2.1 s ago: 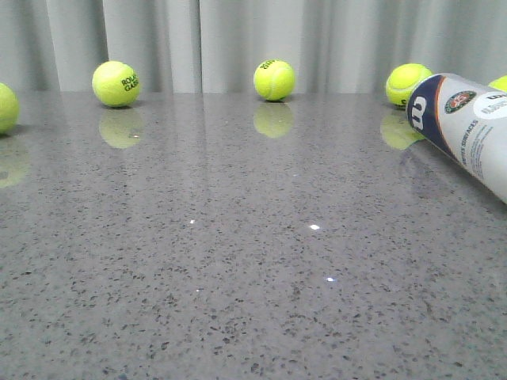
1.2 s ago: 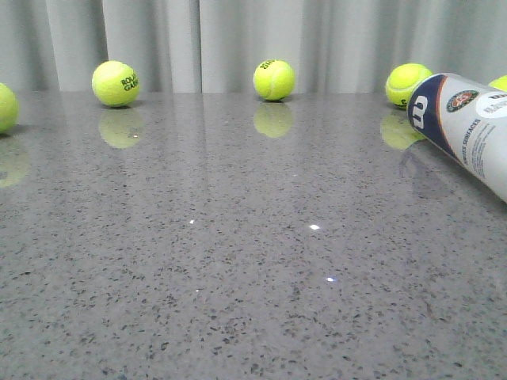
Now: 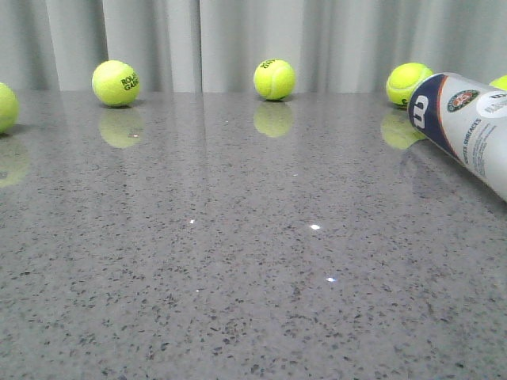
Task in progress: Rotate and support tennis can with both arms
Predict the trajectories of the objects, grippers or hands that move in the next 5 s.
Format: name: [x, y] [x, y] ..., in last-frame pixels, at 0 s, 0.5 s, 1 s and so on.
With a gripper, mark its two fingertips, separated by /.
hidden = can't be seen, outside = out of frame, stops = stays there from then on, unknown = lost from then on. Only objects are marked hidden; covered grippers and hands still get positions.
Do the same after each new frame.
white and blue tennis can: [477, 128] [483, 127] [462, 112] [364, 80] [307, 124] [306, 127] [306, 130] [303, 118] [299, 104] [298, 92] [296, 87]
right black gripper: outside [452, 128]/[505, 120] [431, 123]/[480, 116] [332, 99]/[363, 89] [298, 155]/[313, 134] [302, 158]/[315, 137] [306, 161]/[317, 140] [328, 57]/[340, 44] [365, 8]/[372, 2] outside outside

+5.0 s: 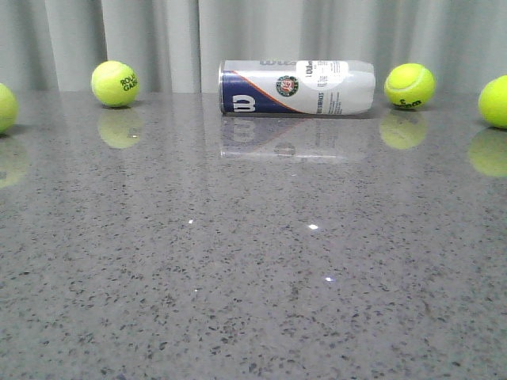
white and blue tennis can: [296, 87] [298, 95] [299, 103] [301, 113] [302, 118] [299, 103] [281, 54] [201, 10] [150, 32] [160, 59] [181, 70]
left black gripper: outside outside outside outside [134, 27]/[111, 80] [236, 36]/[210, 76] [253, 26]/[242, 44] outside outside outside outside

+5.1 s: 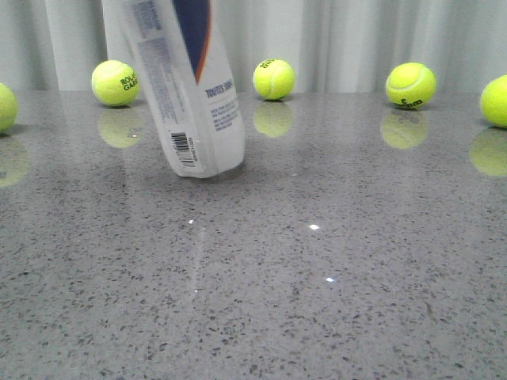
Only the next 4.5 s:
white and blue tennis can: [186, 71] [213, 74] stops

